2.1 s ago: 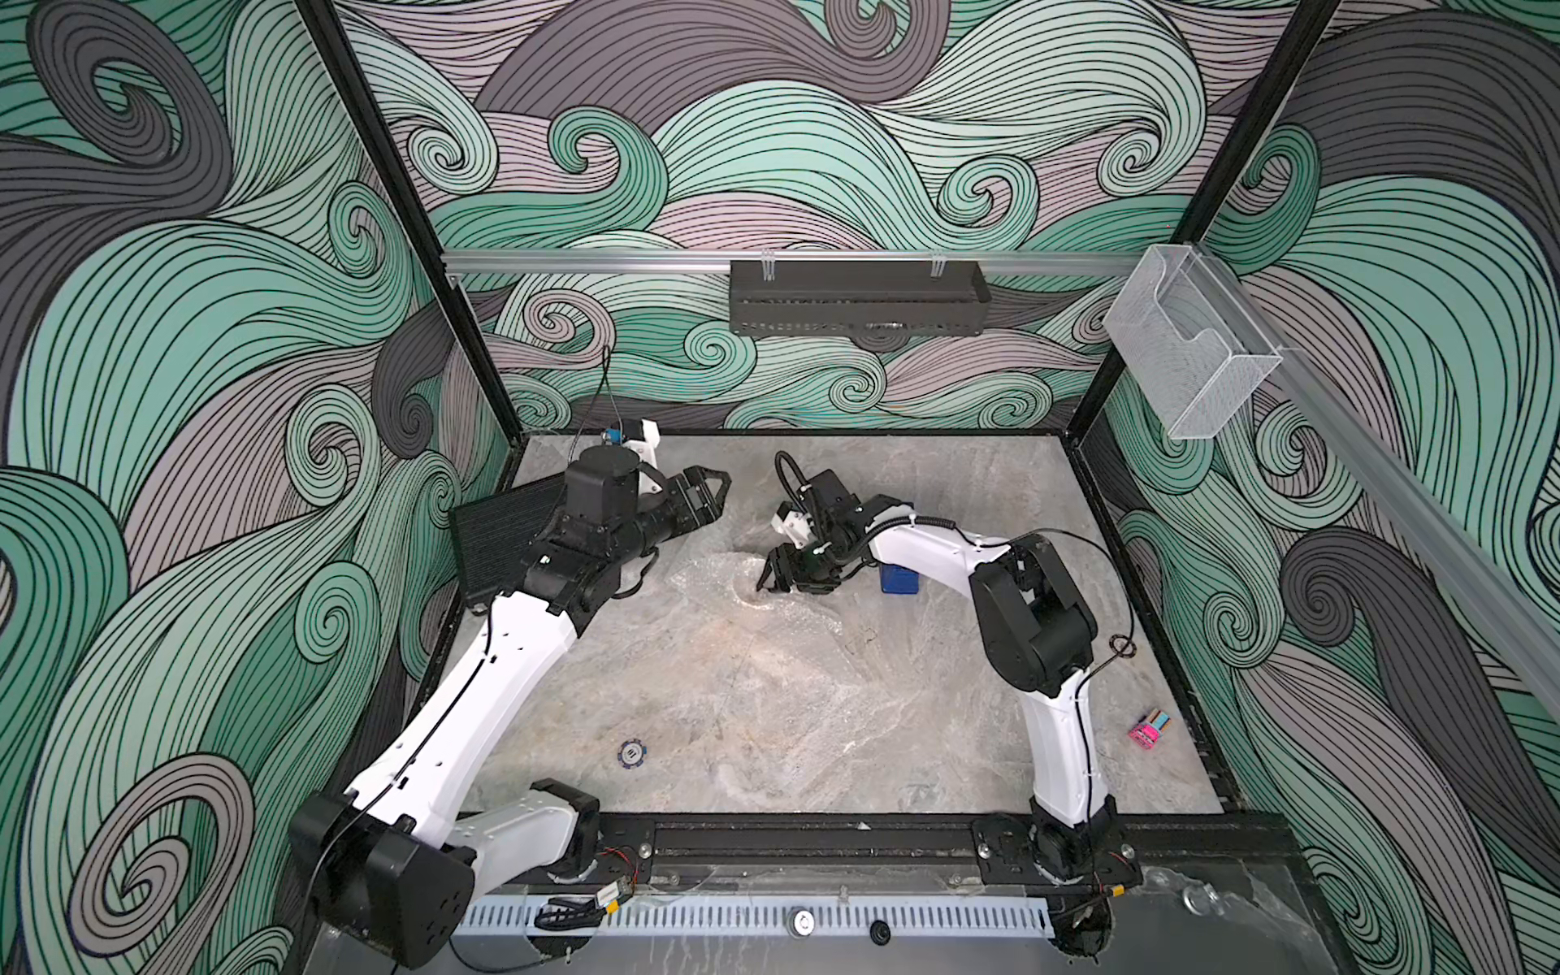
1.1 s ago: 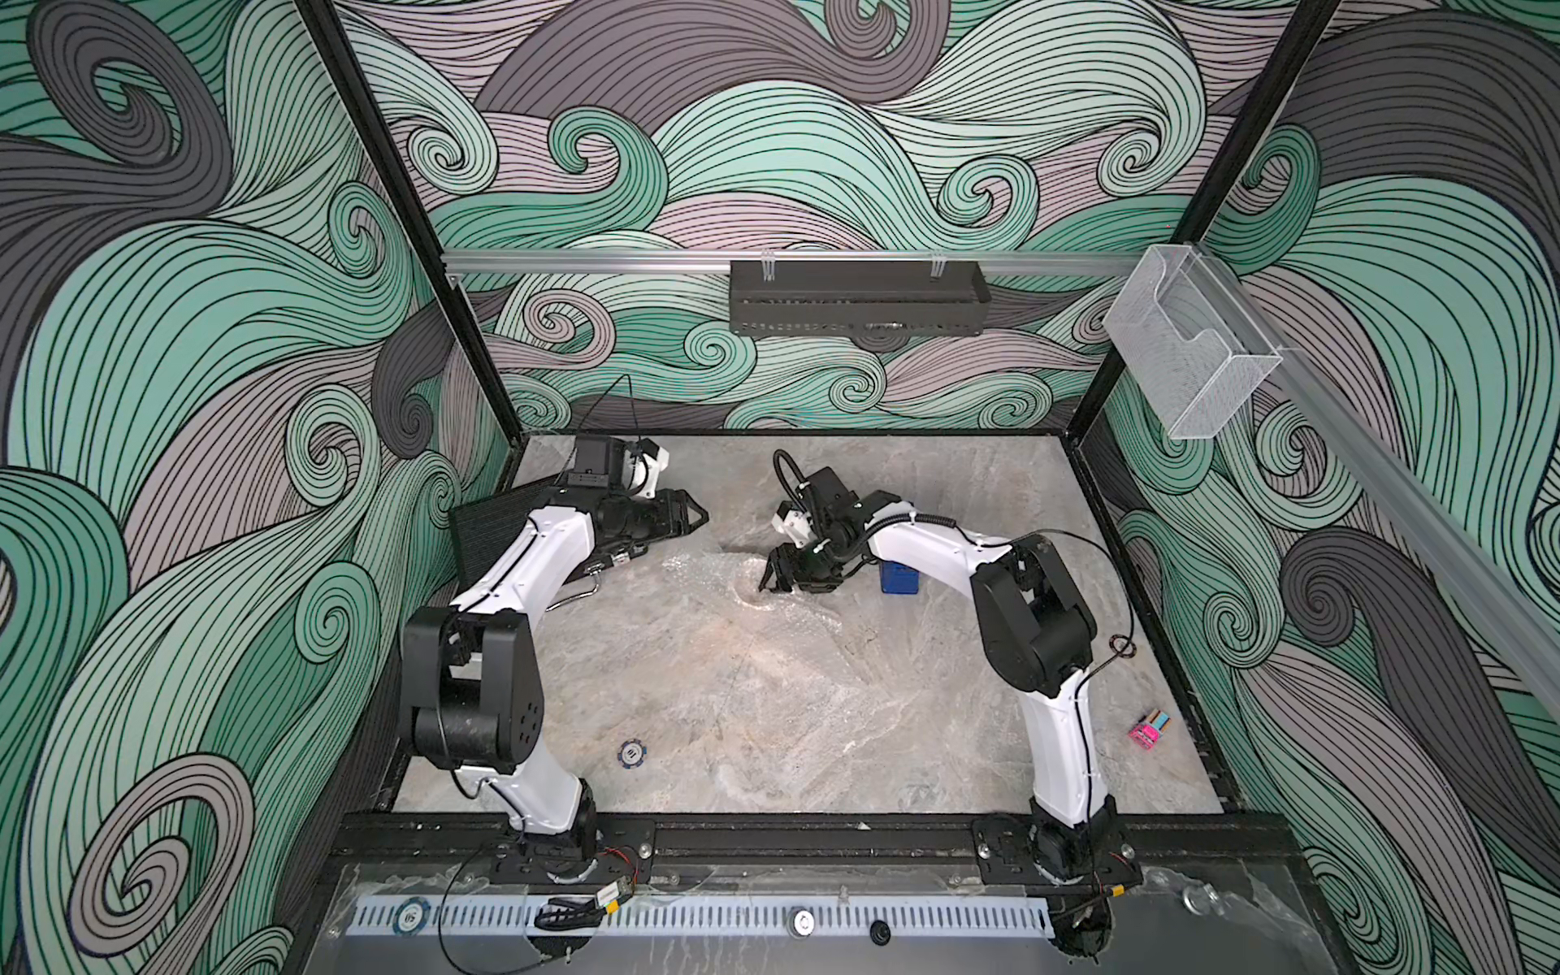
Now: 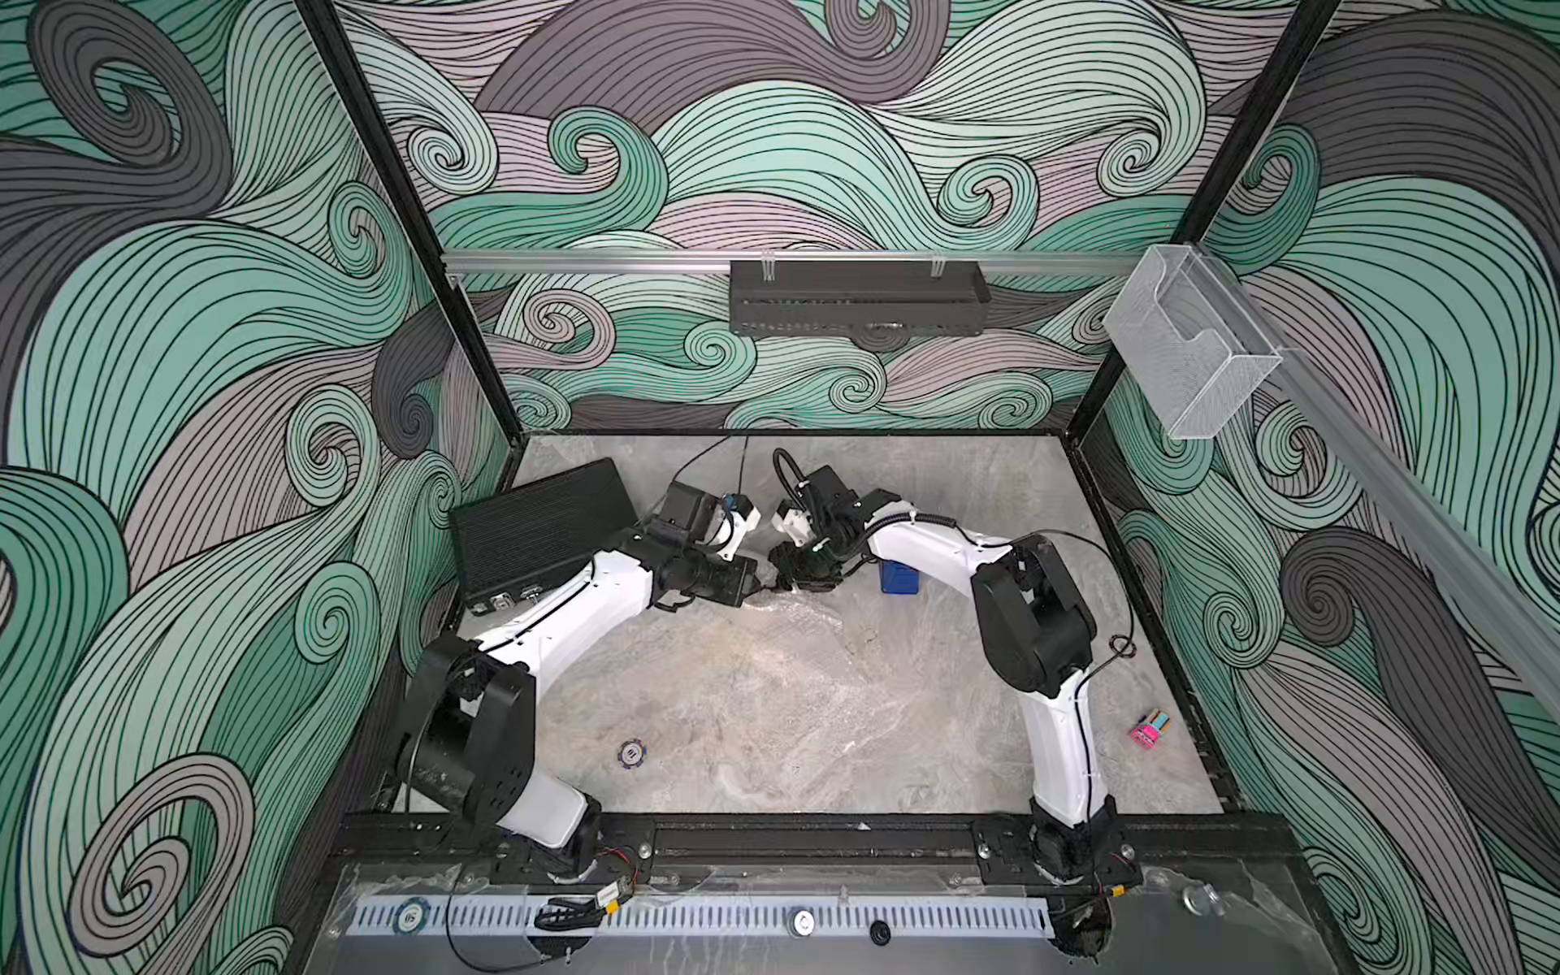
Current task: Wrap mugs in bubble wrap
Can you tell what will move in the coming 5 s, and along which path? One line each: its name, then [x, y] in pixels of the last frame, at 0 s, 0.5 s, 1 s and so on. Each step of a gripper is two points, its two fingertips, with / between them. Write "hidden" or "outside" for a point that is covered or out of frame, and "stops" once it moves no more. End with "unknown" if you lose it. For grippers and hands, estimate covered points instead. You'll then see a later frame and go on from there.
robot's left gripper: [759, 587]/[759, 587] [751, 598]/[752, 599] [752, 598]/[753, 598] [754, 599]/[755, 599] [739, 584]/[767, 588] [672, 585]/[722, 576] [701, 592]/[746, 583] [703, 590]/[744, 578] stops
robot's right gripper: [761, 589]/[788, 590] [765, 567]/[794, 572] [762, 558]/[795, 567] [755, 584]/[785, 590] [755, 583]/[776, 586] [758, 583]/[776, 583] [757, 583]/[775, 583] [755, 583]/[773, 582] [748, 578]/[772, 577] [807, 570]/[841, 573] [793, 703]/[824, 700]

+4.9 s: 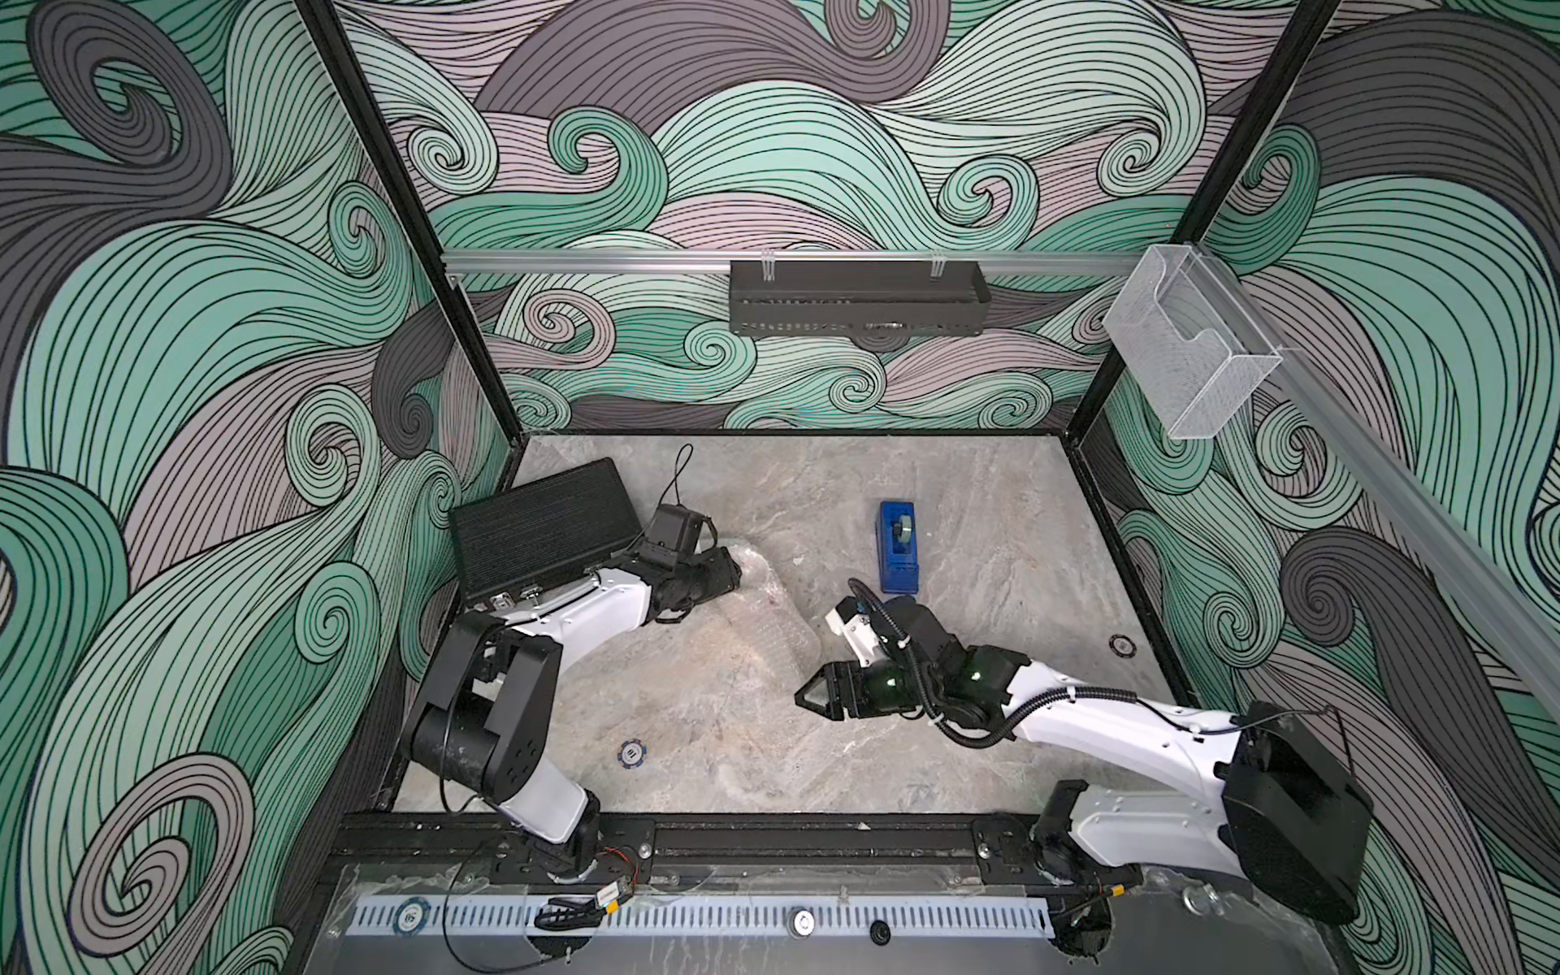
robot's left gripper: [709, 585]/[738, 572] [709, 584]/[737, 572] [709, 586]/[736, 574] [709, 587]/[735, 576] [712, 587]/[737, 576] [715, 585]/[739, 576] [715, 584]/[737, 577] [678, 568]/[724, 545] [697, 596]/[740, 577] [699, 602]/[737, 583] [712, 590]/[734, 578]
robot's right gripper: [797, 698]/[828, 697] [795, 695]/[819, 691] [795, 677]/[797, 676] [802, 634]/[803, 634] [766, 573]/[768, 572] [737, 556]/[738, 556] stops

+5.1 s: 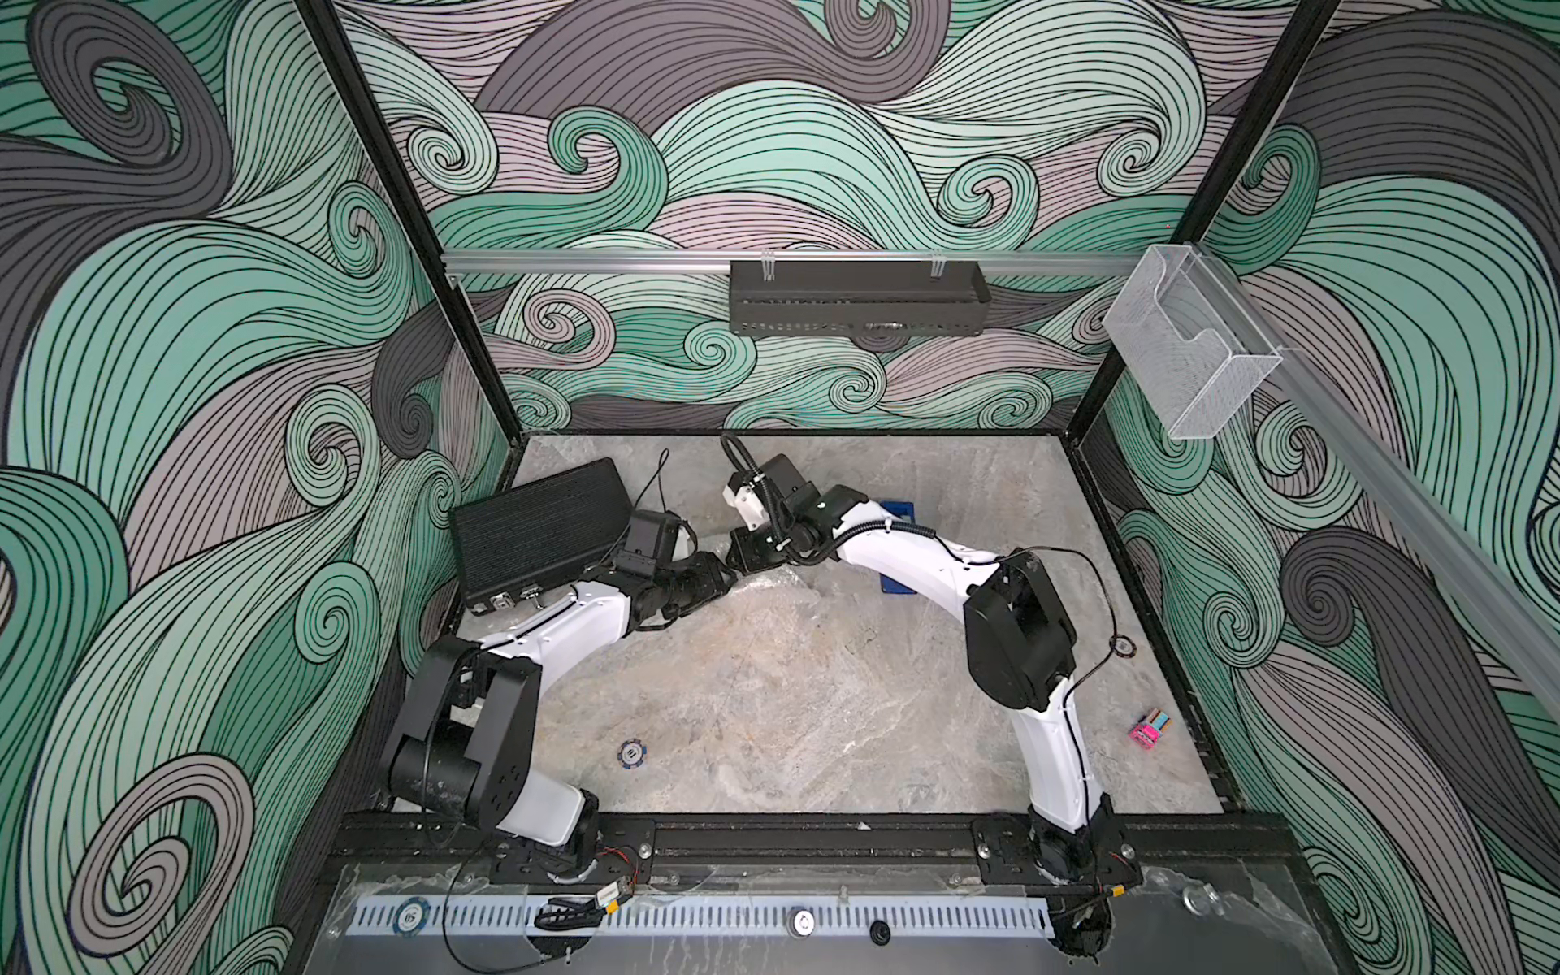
robot's right gripper: [728, 562]/[735, 560] [766, 523]/[800, 521] [758, 595]/[789, 604] [761, 576]/[797, 586] [896, 543]/[931, 554] [907, 555]/[925, 563] [911, 551]/[923, 560] [906, 542]/[912, 550] stops

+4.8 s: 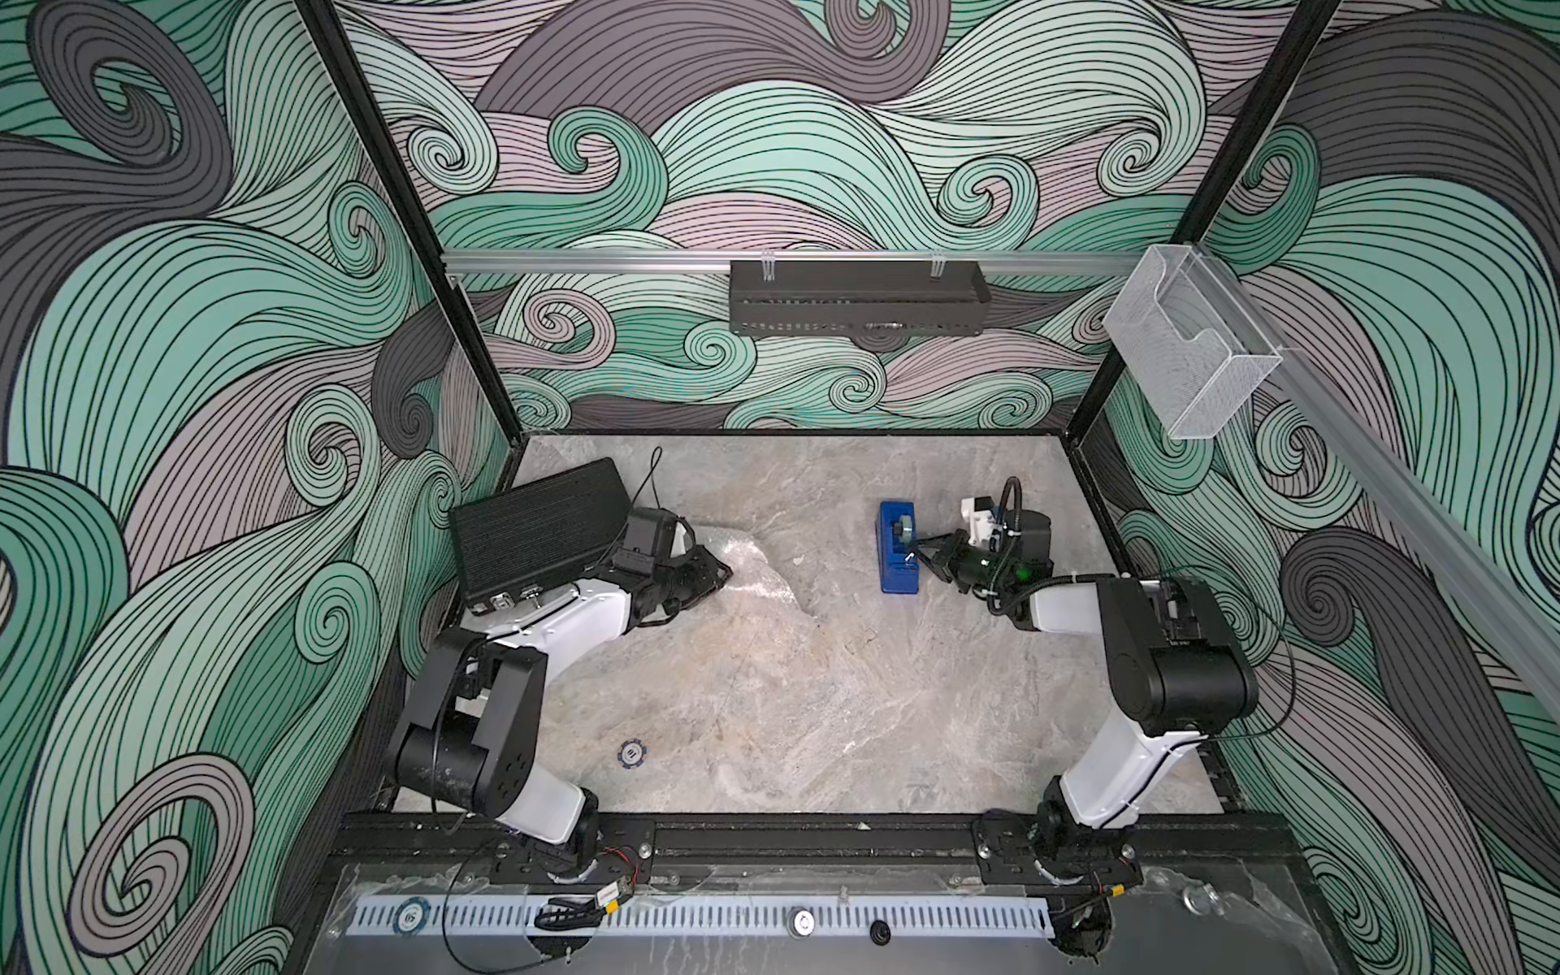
robot's right gripper: [910, 544]/[910, 544] [916, 531]/[916, 532] [919, 523]/[920, 524] [922, 534]/[923, 535] [914, 608]/[915, 609] [910, 628]/[911, 629] [909, 630]/[910, 631] [910, 626]/[911, 627] [911, 630]/[912, 631] [914, 608]/[914, 609] [864, 560]/[865, 561]

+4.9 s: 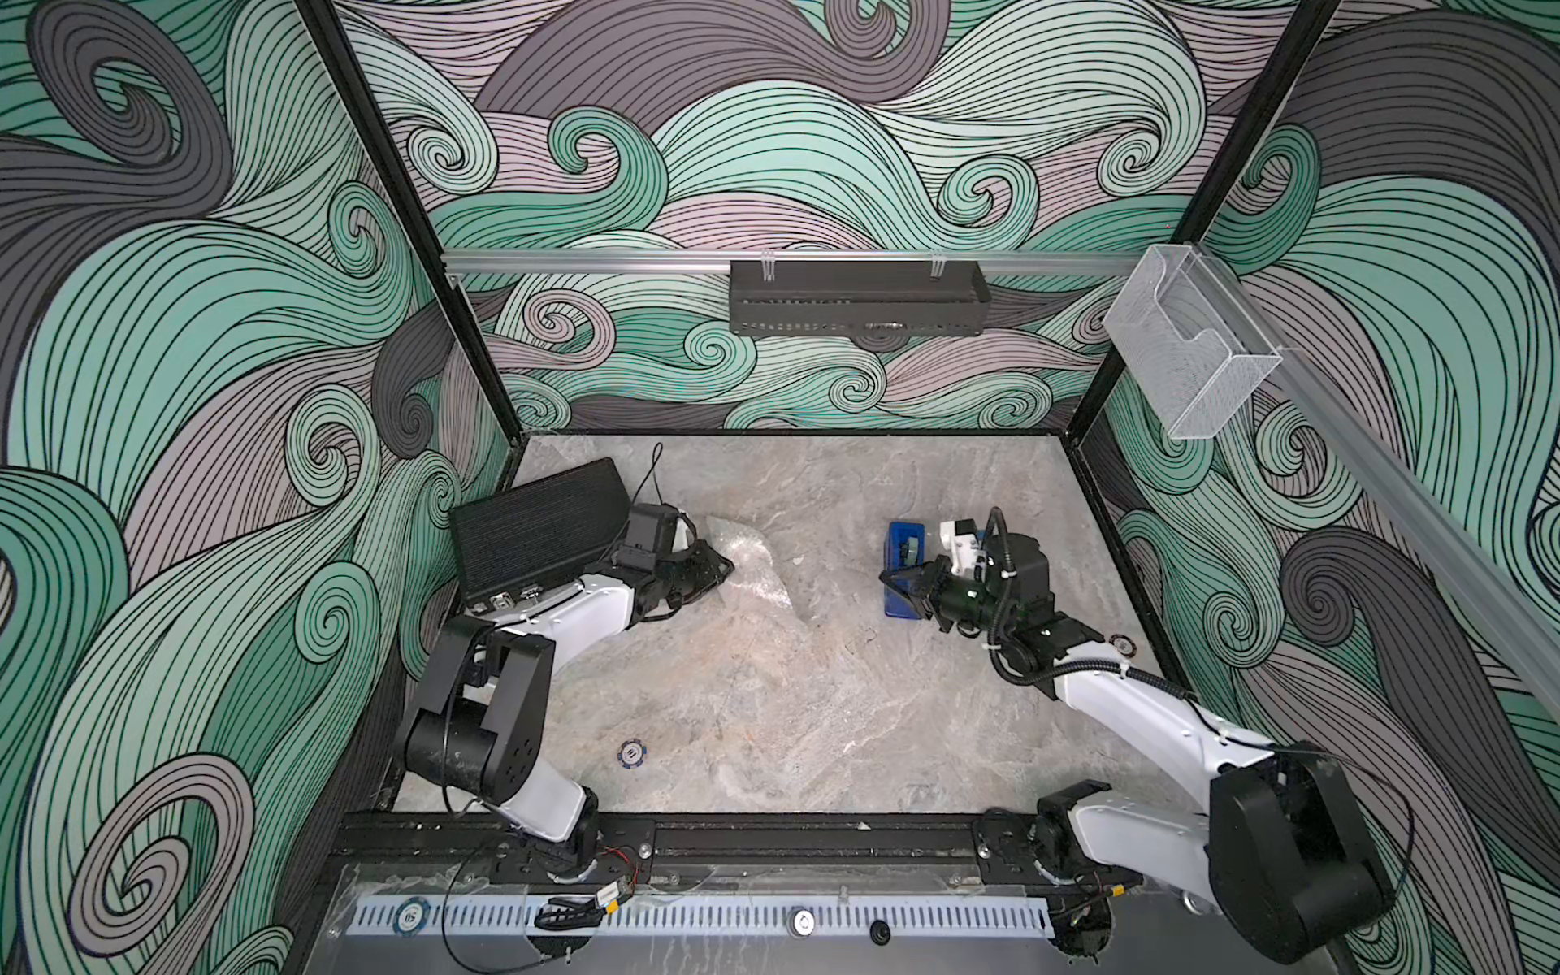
robot's right gripper: [880, 576]/[881, 577] [791, 525]/[792, 526] [749, 527]/[750, 527] [743, 527]/[743, 528] [741, 548]/[741, 549] stops

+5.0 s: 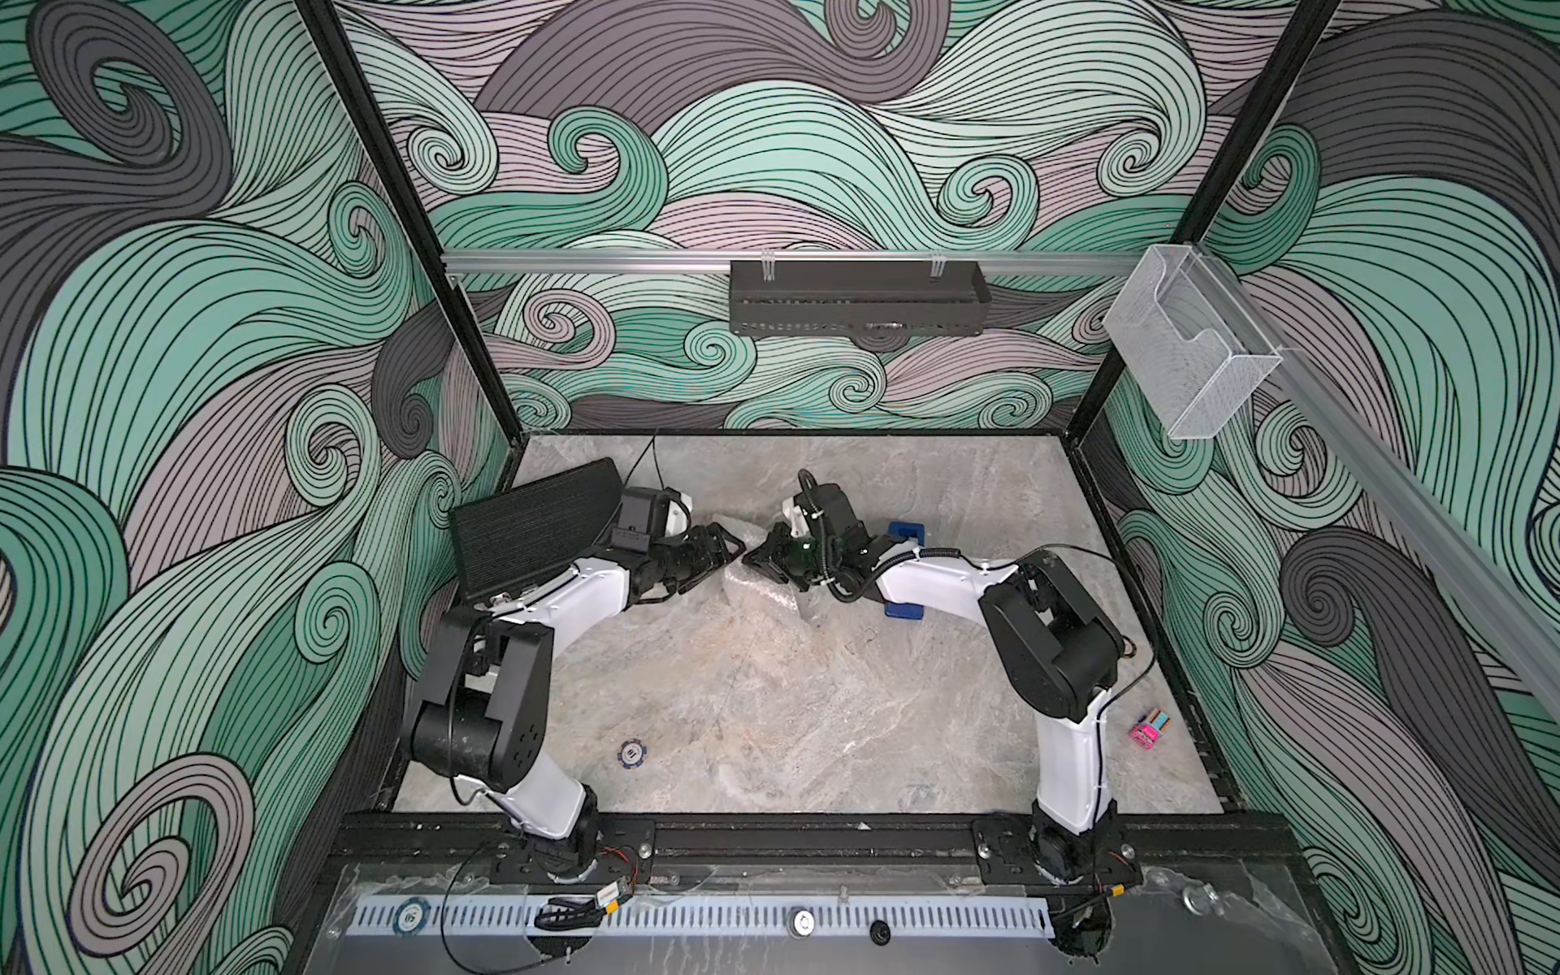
robot's left gripper: [716, 566]/[744, 547] [710, 573]/[737, 554] [707, 562]/[734, 540] [707, 558]/[732, 534] [707, 559]/[730, 538] [708, 559]/[730, 539] [690, 529]/[717, 504] [688, 535]/[715, 511] [668, 519]/[701, 496] [647, 526]/[684, 502] [629, 535]/[669, 508]
robot's right gripper: [745, 559]/[746, 560] [745, 559]/[746, 560] [745, 558]/[746, 559] [745, 558]/[746, 559] [741, 552]/[750, 558] [744, 548]/[761, 558] [745, 543]/[767, 554] [749, 526]/[762, 532] [750, 554]/[751, 554] stops

